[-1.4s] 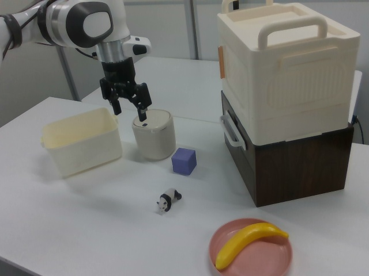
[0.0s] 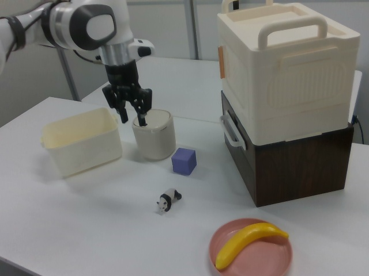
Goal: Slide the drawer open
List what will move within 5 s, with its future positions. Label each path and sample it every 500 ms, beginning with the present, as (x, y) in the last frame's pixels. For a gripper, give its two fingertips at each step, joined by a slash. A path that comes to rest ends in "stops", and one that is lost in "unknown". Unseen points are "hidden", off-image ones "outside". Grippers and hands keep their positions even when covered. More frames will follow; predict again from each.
wooden drawer with white handle: (263, 131) (263, 131) (263, 131) (263, 131) (263, 131) (263, 131) (260, 132) (255, 133) (250, 134) stops
black robot gripper: (125, 122)/(142, 125) (155, 130)/(172, 129) (186, 138)/(202, 133) (212, 144)/(227, 136) (213, 139)/(229, 132) (215, 134)/(231, 129) (206, 134)/(224, 129) (192, 137)/(209, 133) (177, 140)/(195, 136) (171, 137)/(189, 133) (168, 132)/(186, 128)

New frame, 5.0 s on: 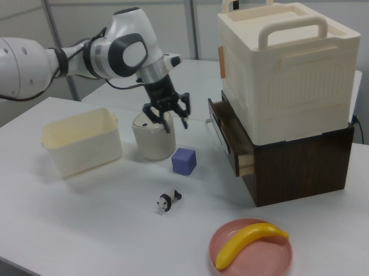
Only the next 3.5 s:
wooden drawer with white handle: (249, 134) (249, 134) (247, 134) (237, 137) (226, 139) (222, 140) stops
black robot gripper: (168, 132)/(186, 128) (185, 139)/(203, 134) (196, 144)/(213, 139) (184, 141)/(201, 136) (171, 138)/(189, 134) (150, 129)/(173, 127) (125, 118)/(152, 120) (104, 116)/(126, 123)

